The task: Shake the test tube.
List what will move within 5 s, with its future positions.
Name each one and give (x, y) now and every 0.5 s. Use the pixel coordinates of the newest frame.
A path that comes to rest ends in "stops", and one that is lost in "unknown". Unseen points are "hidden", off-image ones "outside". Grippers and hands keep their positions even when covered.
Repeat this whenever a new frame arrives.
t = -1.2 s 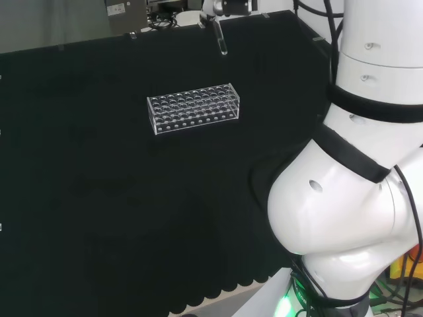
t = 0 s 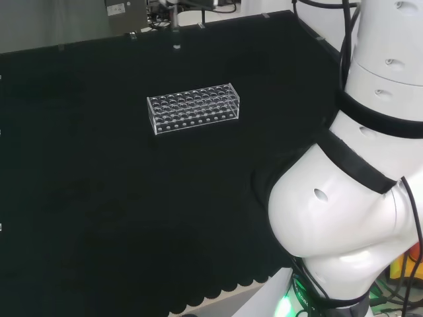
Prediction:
clear test tube: (175, 27) (161, 25) (205, 28) (262, 23) (261, 19) (215, 20) (178, 20) (198, 24) (256, 26) (275, 24) (236, 27)
robot's hand: (167, 4) (148, 1) (194, 7) (261, 2) outside outside outside (190, 2) (250, 6) (273, 2) (233, 7)

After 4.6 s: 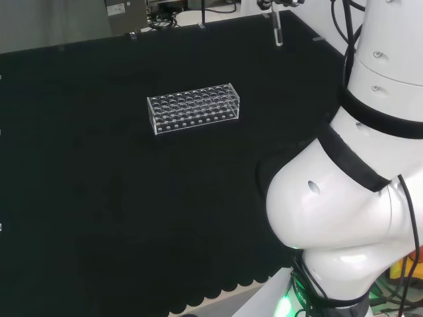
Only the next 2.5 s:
clear test tube: (276, 24) (225, 28) (188, 26) (210, 28) (259, 28) (274, 24)
robot's hand: (268, 3) (220, 6) (182, 4) (201, 6) (250, 7) (268, 3)

